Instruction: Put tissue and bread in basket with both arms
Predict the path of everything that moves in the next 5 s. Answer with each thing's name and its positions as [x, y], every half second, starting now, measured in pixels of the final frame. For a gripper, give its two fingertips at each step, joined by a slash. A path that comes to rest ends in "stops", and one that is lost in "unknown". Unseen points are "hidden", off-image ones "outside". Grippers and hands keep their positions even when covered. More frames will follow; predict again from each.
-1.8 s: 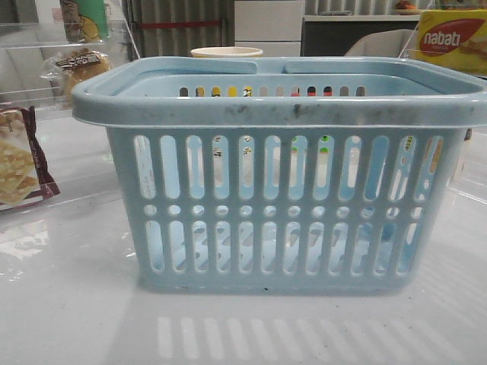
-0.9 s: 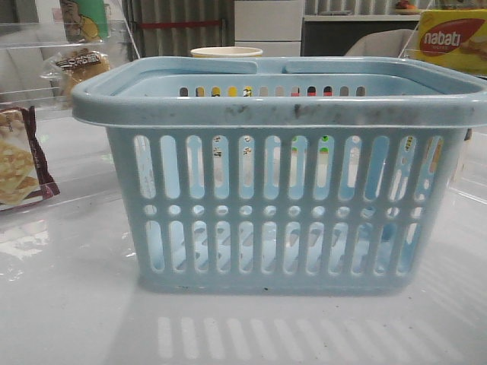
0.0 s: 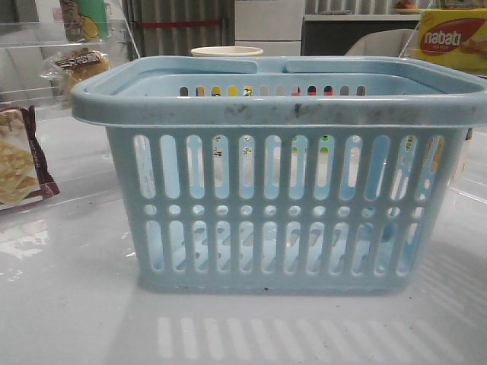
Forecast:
black and white tissue pack: hidden hidden hidden hidden hidden [336, 204] [362, 214] [366, 215] stops
left gripper: outside outside outside outside outside outside [0, 27]/[57, 31] [26, 61]/[83, 64] [73, 78]/[102, 58] outside outside

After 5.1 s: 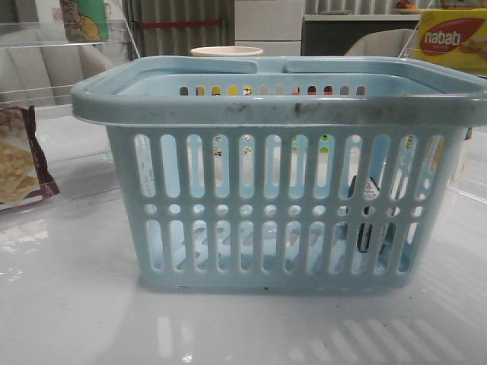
bread in clear wrapper: hidden [248, 58] [251, 134] [253, 193] stops

